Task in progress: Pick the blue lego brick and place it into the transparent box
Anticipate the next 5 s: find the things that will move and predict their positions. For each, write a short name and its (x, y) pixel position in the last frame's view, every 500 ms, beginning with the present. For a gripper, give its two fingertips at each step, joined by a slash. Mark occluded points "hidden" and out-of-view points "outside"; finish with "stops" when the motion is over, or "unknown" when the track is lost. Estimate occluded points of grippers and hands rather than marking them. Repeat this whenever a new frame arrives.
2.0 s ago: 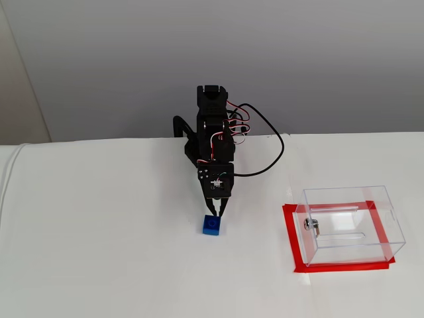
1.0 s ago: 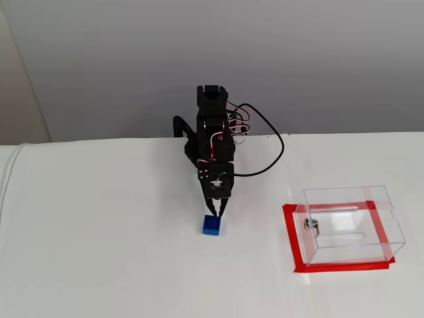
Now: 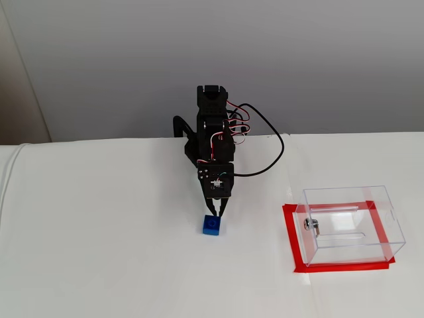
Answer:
black robot gripper: (216, 216)/(220, 216) (216, 216)/(220, 216) (215, 216)/(220, 216) (210, 216)/(220, 216) (204, 217)/(220, 216) (202, 215)/(220, 215) (199, 213)/(220, 213) (197, 212)/(219, 212) (187, 211)/(217, 213) (185, 213)/(221, 216) (188, 220)/(223, 222)

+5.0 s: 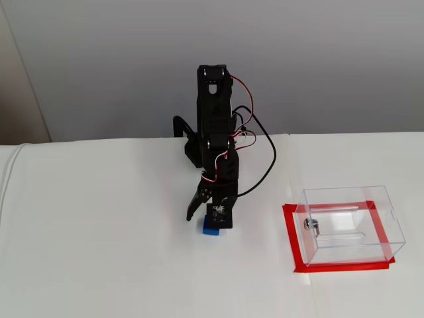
blue lego brick: (211, 225) (211, 225) (211, 225) (211, 225) (213, 226) (215, 226) (227, 222) (260, 211) (305, 211) (350, 211) (350, 210)
black robot gripper: (188, 220)/(223, 222) (189, 224)/(223, 225) (189, 225)/(223, 227) (196, 227)/(223, 227) (201, 229)/(223, 227) (205, 229)/(225, 227) (215, 226)/(237, 223) (249, 216)/(270, 209) (297, 218)/(313, 207) (344, 220)/(356, 205) (345, 219)/(356, 205)

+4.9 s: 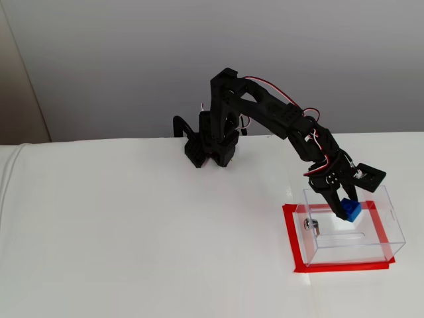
blue lego brick: (350, 210) (350, 210) (337, 232) (346, 231) stops
black robot gripper: (345, 219)/(356, 205) (345, 220)/(356, 205) (341, 224)/(356, 205) (338, 225)/(356, 205) (344, 220)/(354, 207) (324, 211)/(330, 206) (287, 206)/(292, 205) (243, 204)/(248, 204) (227, 208)/(231, 208) (217, 213)/(221, 213) (209, 217)/(213, 217)

